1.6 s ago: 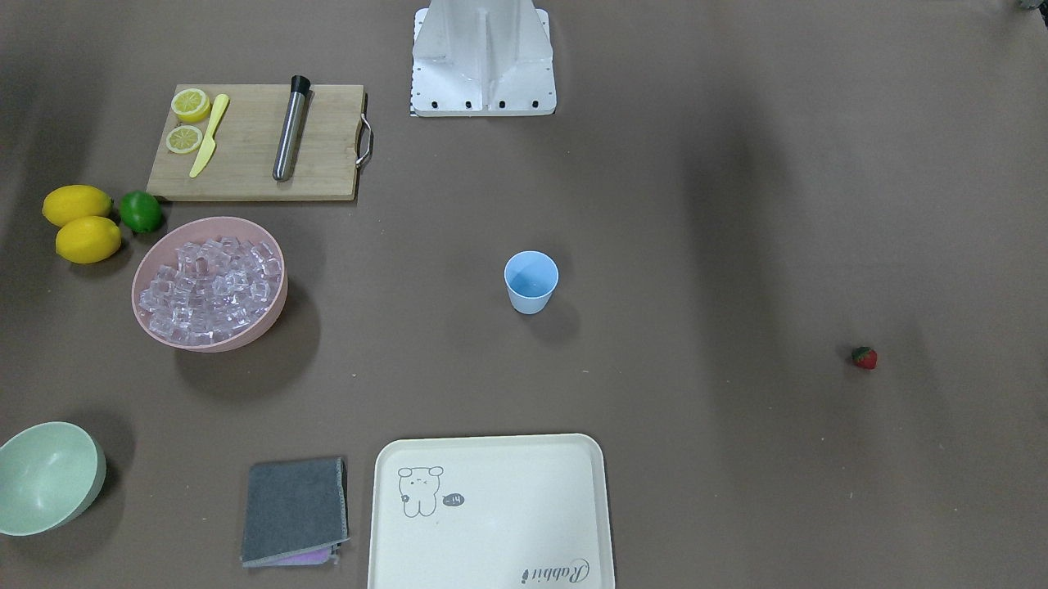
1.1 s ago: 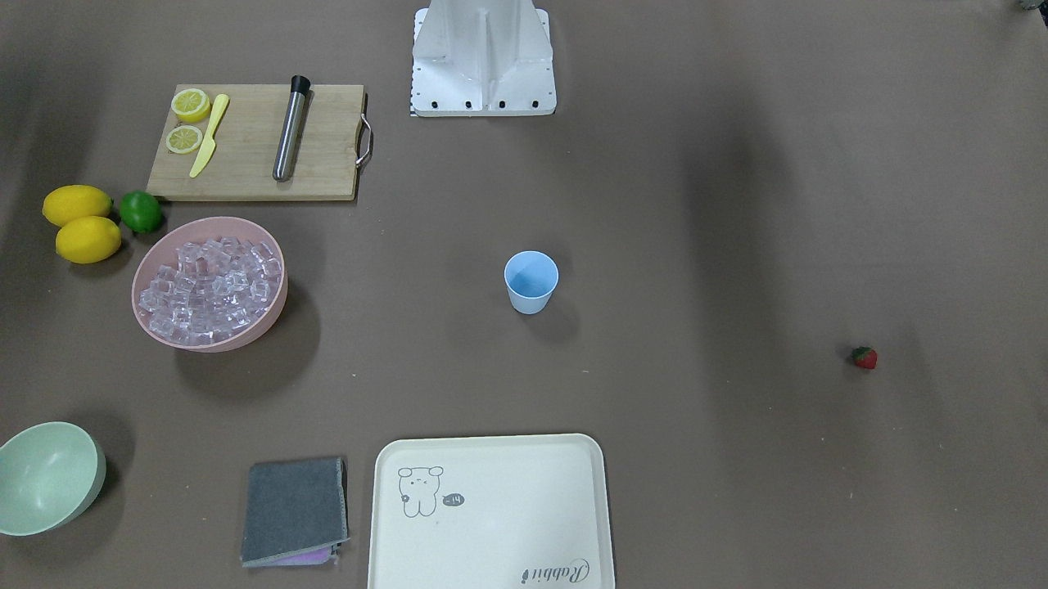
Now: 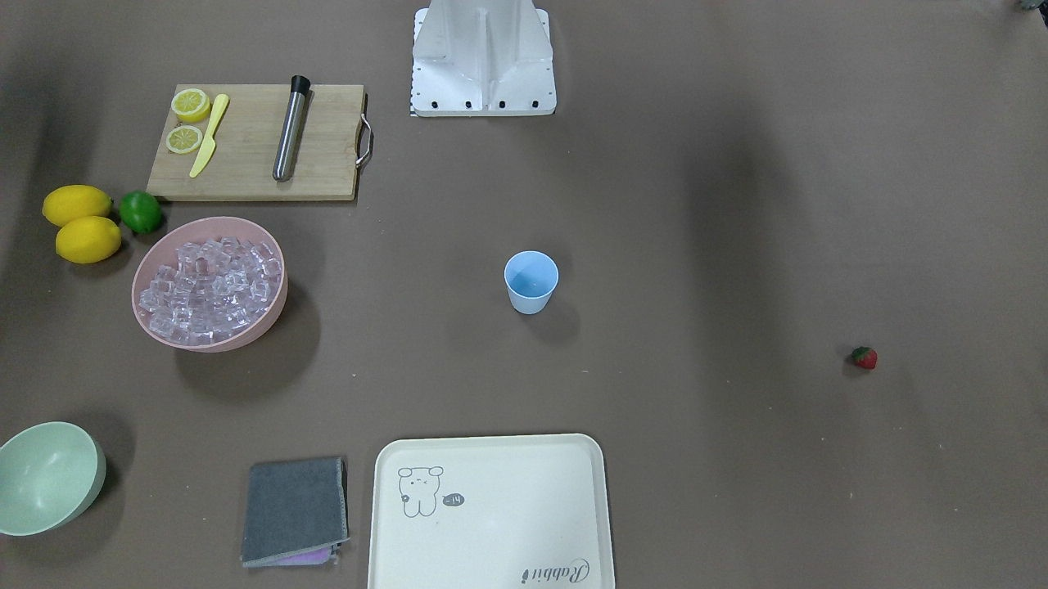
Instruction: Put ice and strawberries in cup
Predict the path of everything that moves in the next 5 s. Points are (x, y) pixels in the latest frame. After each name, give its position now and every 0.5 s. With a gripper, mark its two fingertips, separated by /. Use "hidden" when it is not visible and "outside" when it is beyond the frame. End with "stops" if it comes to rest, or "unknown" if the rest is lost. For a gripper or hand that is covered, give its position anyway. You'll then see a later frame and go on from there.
clear ice cube: (234, 272) (234, 272) (234, 272) (234, 272) (234, 272) (234, 272) (234, 272) (234, 272) (234, 274) (233, 276) (274, 277)
robot's left gripper: outside outside outside/(1046, 194) outside/(1031, 197) stops
robot's right gripper: outside outside outside (139, 223)/(68, 229) (235, 244)/(171, 248) (251, 262)/(199, 265) (256, 269)/(212, 273) (252, 273)/(217, 277) (247, 275)/(223, 278) (237, 277)/(221, 279) (274, 278)/(259, 278)

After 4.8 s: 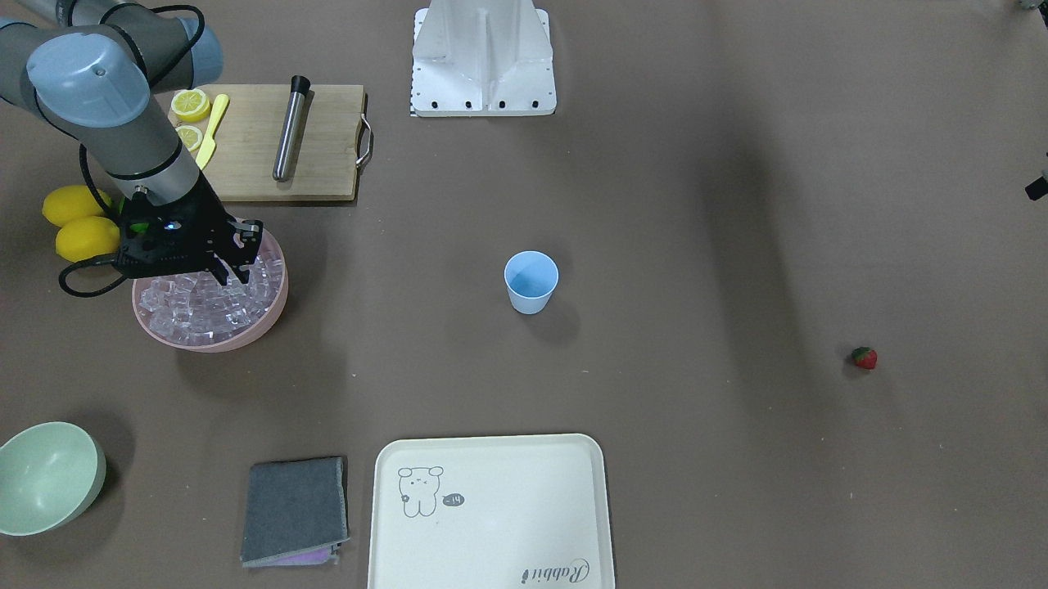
clear ice cube: (233, 276) (333, 278) (434, 280) (489, 282) (504, 283) (519, 284) stops
robot's right gripper: (248, 278)/(232, 280) (337, 273)/(323, 271) (460, 281)/(447, 277) (506, 268)/(493, 264) (520, 259)/(505, 255) (527, 267)/(475, 253) (436, 262)/(374, 251) (314, 267)/(246, 266) (243, 256)/(173, 262) (221, 250)/(155, 257) (239, 241)/(187, 247)

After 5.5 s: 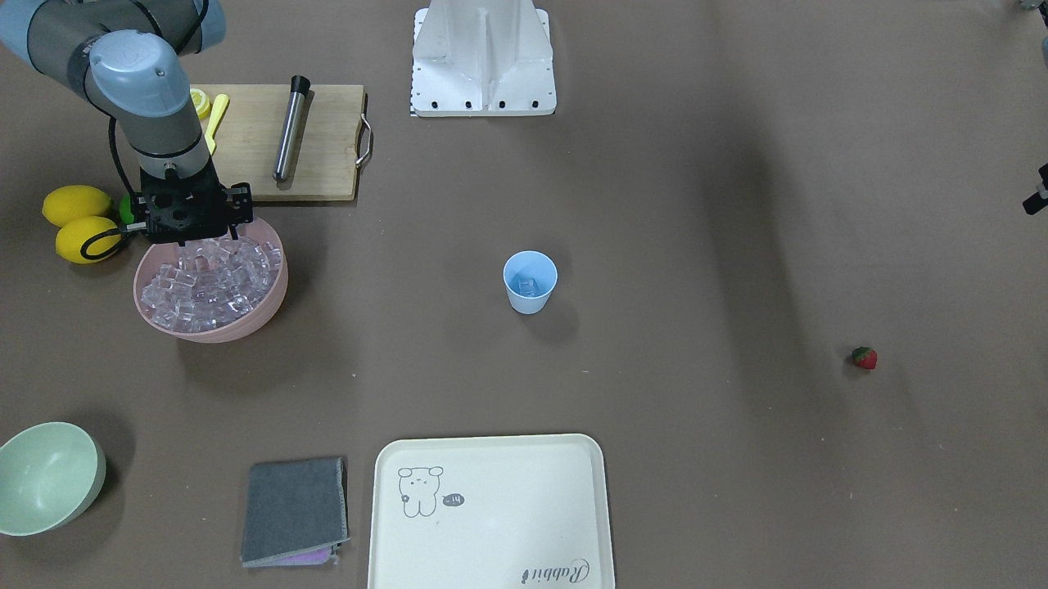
clear ice cube: (208, 263) (210, 265) (213, 267) (213, 267) (213, 267) (212, 267) (211, 267) (210, 268) (283, 264) (367, 260) (451, 254)
robot's right gripper: (233, 235)/(185, 240) (221, 239)/(201, 241) (210, 242)/(209, 242) (213, 253)/(209, 253) (233, 263)/(202, 266) (228, 264)/(194, 267) (225, 267)/(197, 270) (220, 267)/(202, 269) (243, 263)/(225, 264) (346, 262)/(331, 259) (468, 267)/(453, 262)

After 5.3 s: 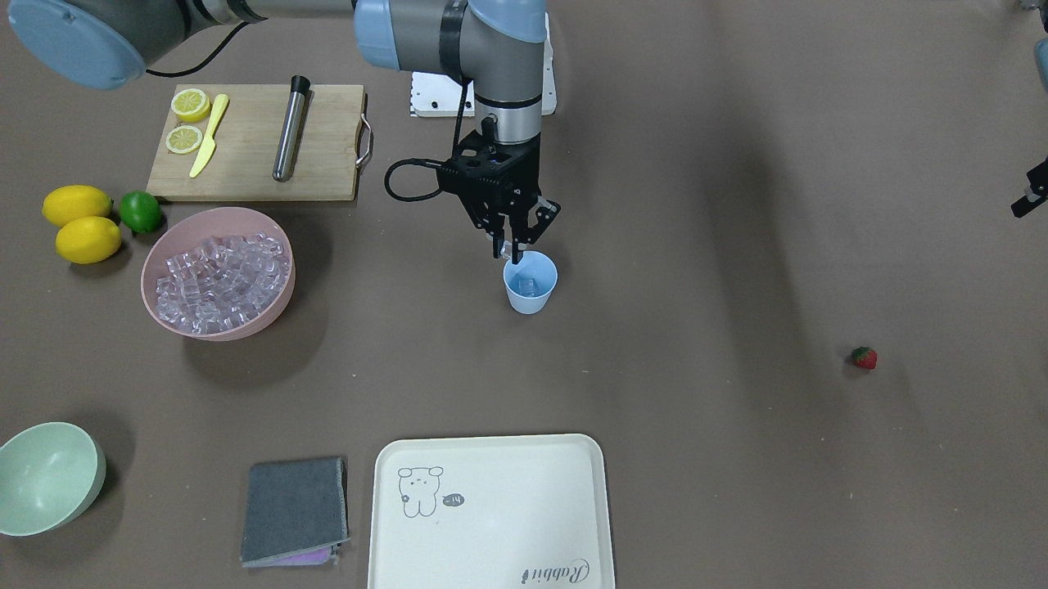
clear ice cube: (508, 250) (522, 271) (535, 290) stops
robot's right gripper: (512, 262)/(497, 257) (522, 263)/(500, 257) (510, 267)/(454, 251) (406, 260)/(340, 254) (304, 262)/(232, 269) (272, 263)/(206, 287) (270, 263)/(216, 295) (284, 276)/(235, 304) (285, 284)/(242, 310) (271, 289)/(251, 301) (259, 289)/(244, 297)

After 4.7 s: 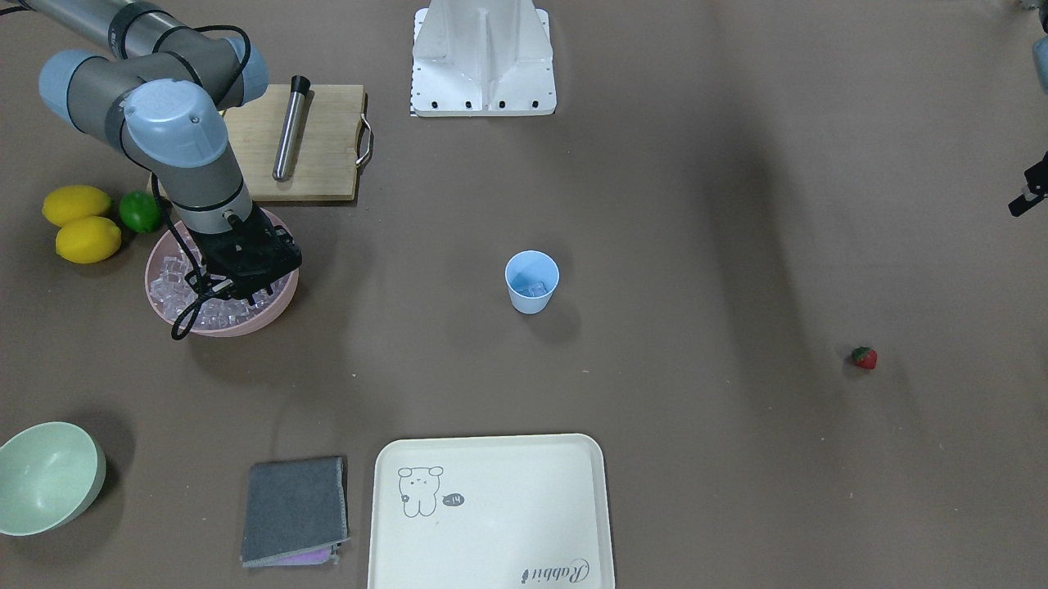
clear ice cube: (260, 294) (291, 278) (322, 262) (412, 231) (472, 211) (494, 240) (518, 272) (526, 281) stops
robot's left gripper: outside/(1014, 213) outside/(1014, 213) outside/(1014, 213) outside/(1009, 214) outside/(1007, 215) outside/(1006, 215) outside/(1006, 215) outside/(1006, 215) outside/(1000, 223) (1022, 272)/(961, 260) (957, 322)/(896, 311)
robot's right gripper: (266, 291)/(252, 299) (256, 285)/(242, 294) (308, 265)/(292, 270) (432, 225)/(417, 228) (522, 213)/(507, 214) (541, 241)/(526, 241) (549, 267)/(534, 268) (562, 259)/(510, 262) (450, 253)/(383, 259) (245, 269)/(168, 286) outside

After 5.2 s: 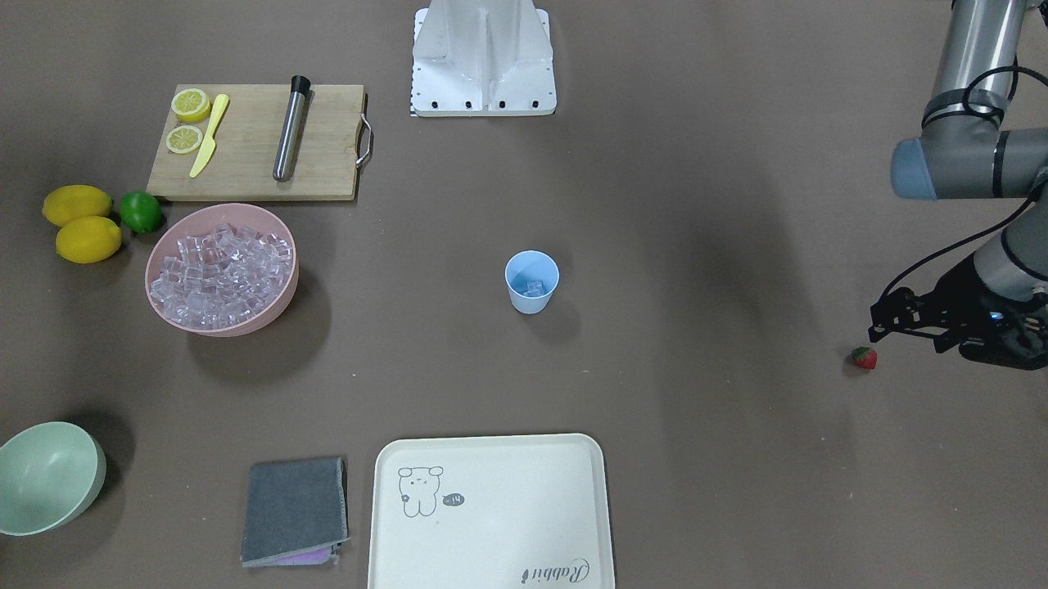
red strawberry: (865, 357) (865, 357) (865, 357) (865, 357) (865, 357) (847, 350) (818, 340) (762, 319) (641, 289) (551, 267) (535, 262)
robot's left gripper: (936, 346)/(874, 336) (911, 363)/(850, 352) (905, 363)/(844, 351) (900, 365)/(846, 355) (888, 365)/(843, 356) (872, 364)/(849, 359) (842, 351)/(822, 348) (729, 312)/(711, 311) (601, 285)/(583, 284) (551, 270)/(533, 269) (559, 264)/(517, 260)

